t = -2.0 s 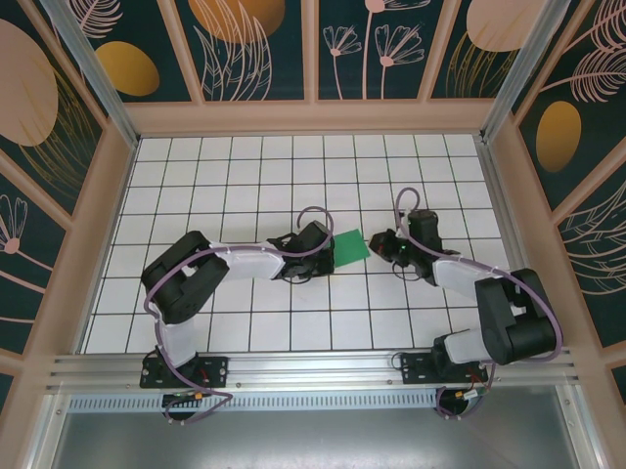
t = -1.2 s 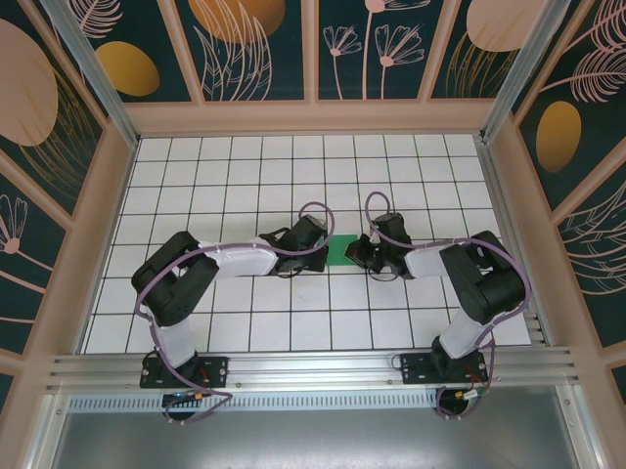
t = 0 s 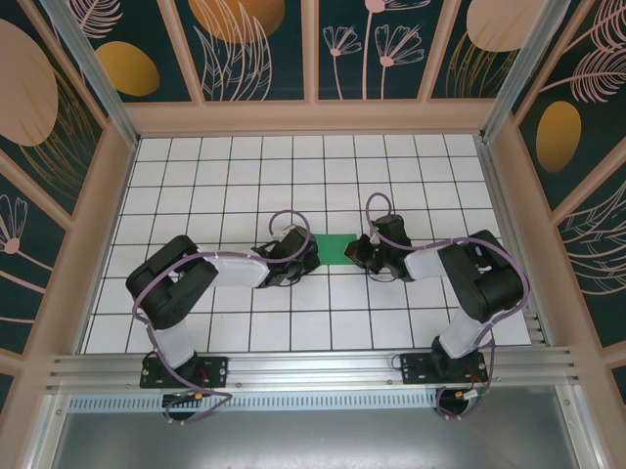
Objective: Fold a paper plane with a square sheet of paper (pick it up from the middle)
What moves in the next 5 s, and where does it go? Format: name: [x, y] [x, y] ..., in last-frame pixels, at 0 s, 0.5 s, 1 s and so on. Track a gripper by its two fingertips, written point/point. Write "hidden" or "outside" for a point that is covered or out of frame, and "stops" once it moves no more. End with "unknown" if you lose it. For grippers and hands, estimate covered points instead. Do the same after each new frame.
green sheet of paper: [329, 250] [329, 250] [329, 250] [331, 253] [333, 256] [334, 257] [329, 250] [323, 239] [324, 238] [328, 249] [328, 249]
robot's left gripper: [310, 260]/[313, 259] [293, 261]/[295, 259] [277, 251]/[285, 246] [232, 225]/[259, 211] [210, 228]/[239, 211] [223, 231]/[252, 217] [237, 229]/[263, 217] [258, 241]/[276, 230] [254, 230]/[274, 220] [258, 236]/[275, 227] [277, 250]/[293, 242]
robot's right gripper: [346, 254]/[347, 254] [347, 254]/[347, 254] [354, 249]/[355, 249] [313, 233]/[314, 233] [296, 244]/[296, 244] [317, 248]/[331, 250] [339, 242]/[353, 251] [329, 221]/[339, 225] [298, 235]/[307, 237] [308, 251]/[317, 252] [333, 231]/[342, 234]

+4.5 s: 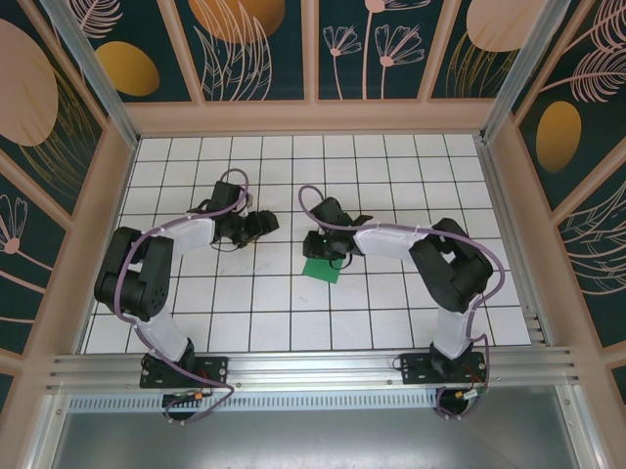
robot's left gripper: [258, 237]/[275, 227] [277, 250]/[294, 242] [293, 262]/[311, 254] [302, 265]/[319, 259] [314, 260]/[326, 255] [322, 255]/[337, 247] [322, 255]/[337, 247] [328, 250]/[340, 243] stops
robot's right gripper: [308, 251]/[318, 251] [333, 231]/[342, 234] [337, 231]/[344, 236] [338, 231]/[344, 236] [338, 231]/[344, 236] [337, 231]/[344, 236] [338, 234]/[344, 239] [338, 235]/[344, 240] [342, 235]/[346, 238] [346, 243]/[353, 249] [338, 254]/[344, 257]

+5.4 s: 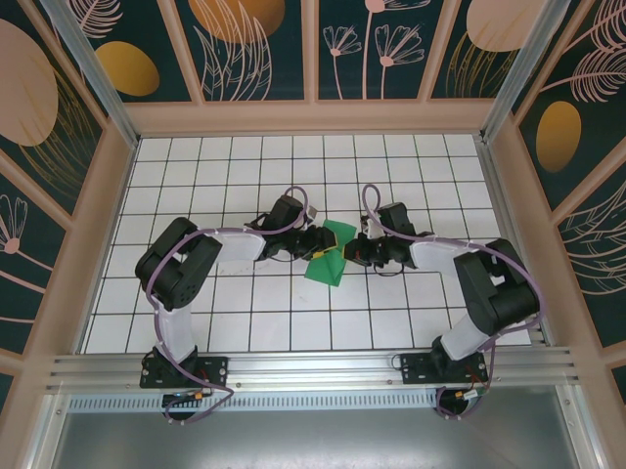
green sheet of paper: [330, 253] [330, 249] [329, 247] [329, 245] stops
robot's right gripper: [343, 255]/[343, 255] [341, 253]/[341, 253] [340, 251]/[340, 251] [339, 250]/[340, 250] [339, 249]/[339, 249] [339, 248]/[339, 248] [339, 248]/[339, 248] [338, 246]/[339, 246] [337, 245]/[338, 245] [343, 233]/[348, 234] [337, 249]/[338, 249]

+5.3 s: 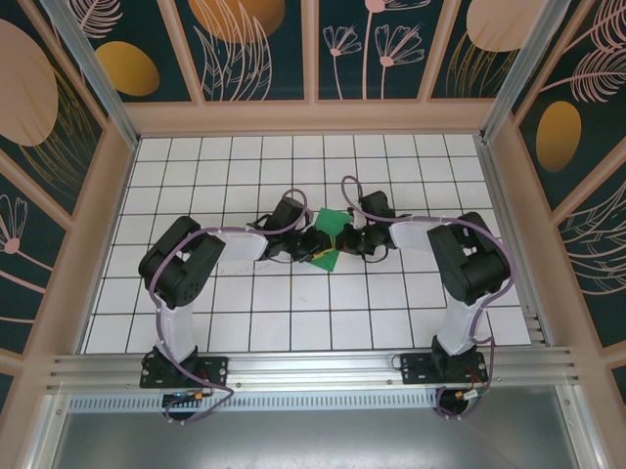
robot's left gripper: [326, 251]/[332, 247] [324, 238]/[330, 235] [319, 242]/[324, 239] [318, 242]/[323, 240] [318, 242]/[322, 240] [318, 243]/[322, 240] [318, 243]/[321, 241] [317, 243]/[321, 241] [318, 243]/[322, 240] [324, 250]/[326, 248] [322, 253]/[326, 252]
robot's right gripper: [336, 247]/[337, 247] [336, 247]/[337, 247] [335, 246]/[336, 246] [326, 249]/[327, 249] [323, 262]/[323, 262] [326, 265]/[326, 265] stops

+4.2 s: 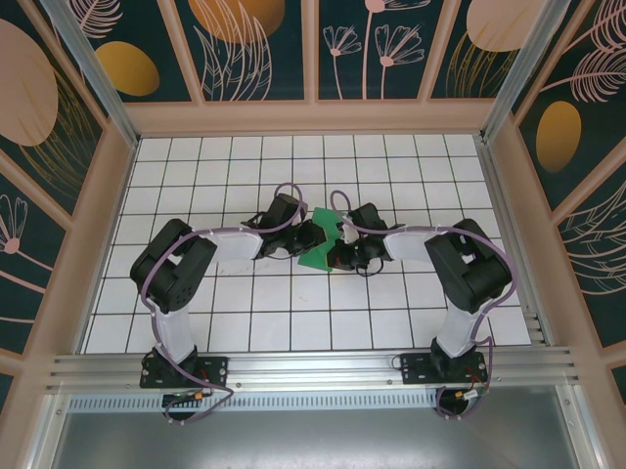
robot's left gripper: [321, 241]/[325, 239] [324, 252]/[326, 251] [321, 252]/[326, 249] [311, 242]/[316, 239] [298, 220]/[304, 218] [303, 228]/[306, 227] [314, 239]/[315, 239] stops
robot's right gripper: [328, 265]/[328, 265] [328, 265]/[328, 265] [328, 265]/[328, 265] [328, 266]/[328, 266] [328, 265]/[328, 265] [329, 257]/[330, 257] [324, 254]/[325, 254] [322, 258]/[323, 258] [324, 261]/[325, 261] [336, 266]/[337, 266] [330, 247]/[331, 247]

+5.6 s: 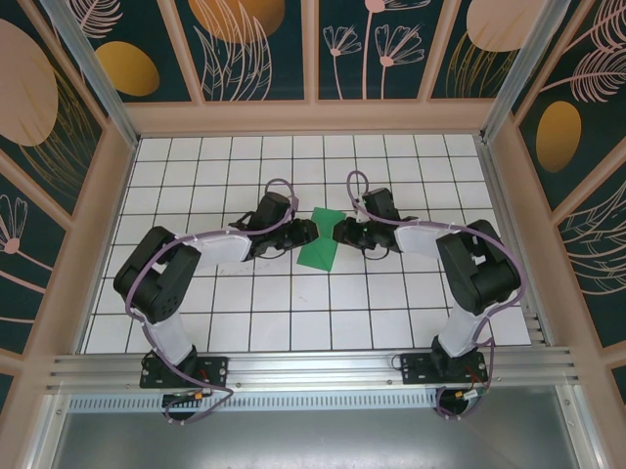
green sheet of paper: [322, 238] [322, 236] [323, 235] [323, 235] [323, 229] [304, 198] [279, 185] [286, 196] [302, 209] [300, 219] [300, 219]
robot's left gripper: [307, 237]/[316, 233] [306, 244]/[315, 240] [313, 245]/[322, 240] [320, 242]/[328, 238] [324, 235]/[325, 235] [307, 199]/[308, 199] [280, 194]/[280, 194] [290, 219]/[291, 219] [300, 222]/[318, 230] [282, 199]/[316, 201] [221, 229]/[251, 215]
robot's right gripper: [334, 235]/[341, 238] [335, 240]/[335, 240] [339, 241]/[340, 241] [339, 240]/[340, 241] [357, 207]/[372, 214] [376, 212]/[401, 222] [389, 209]/[414, 222] [399, 208]/[423, 224] [402, 207]/[426, 224] [364, 209]/[385, 219] [287, 210]/[303, 214]

